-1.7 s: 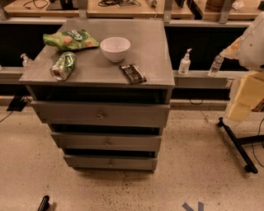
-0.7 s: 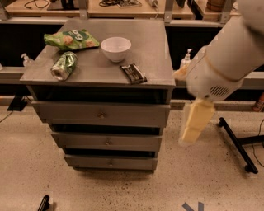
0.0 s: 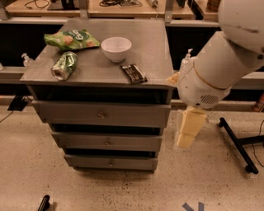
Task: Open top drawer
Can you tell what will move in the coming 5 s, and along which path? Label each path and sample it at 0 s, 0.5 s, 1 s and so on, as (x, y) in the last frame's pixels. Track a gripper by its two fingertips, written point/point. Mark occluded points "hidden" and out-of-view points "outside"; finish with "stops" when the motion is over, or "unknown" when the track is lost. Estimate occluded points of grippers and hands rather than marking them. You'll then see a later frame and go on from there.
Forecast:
robot gripper with yellow fingers: (167, 80)/(181, 148) (152, 88)/(163, 155) (136, 95)/(145, 162) (128, 104)/(134, 161) (124, 105)/(129, 157) (120, 105)/(126, 154) (114, 105)/(120, 149) (110, 105)/(115, 145) (113, 102)/(116, 144) (118, 99)/(117, 141) (118, 96)/(117, 135)

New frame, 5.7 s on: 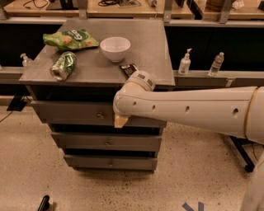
grey top drawer: (101, 107) (101, 107) (101, 107) (101, 108) (100, 112) (99, 116) stops
robot gripper with yellow fingers: (118, 92)/(118, 127) (113, 96)/(115, 128) (108, 99)/(112, 129) (107, 101)/(112, 132) (105, 111)/(111, 141) (104, 125)/(111, 152) (100, 129)/(108, 161) (101, 125)/(110, 162) (102, 122)/(110, 158) (103, 119)/(110, 152) (104, 116)/(109, 145)

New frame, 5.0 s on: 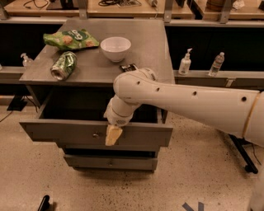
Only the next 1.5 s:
grey top drawer: (99, 118) (98, 119) (96, 125) (94, 131)
robot gripper with yellow fingers: (104, 116)/(109, 145) (104, 121)/(109, 153) (103, 134)/(108, 162) (101, 144)/(107, 169)

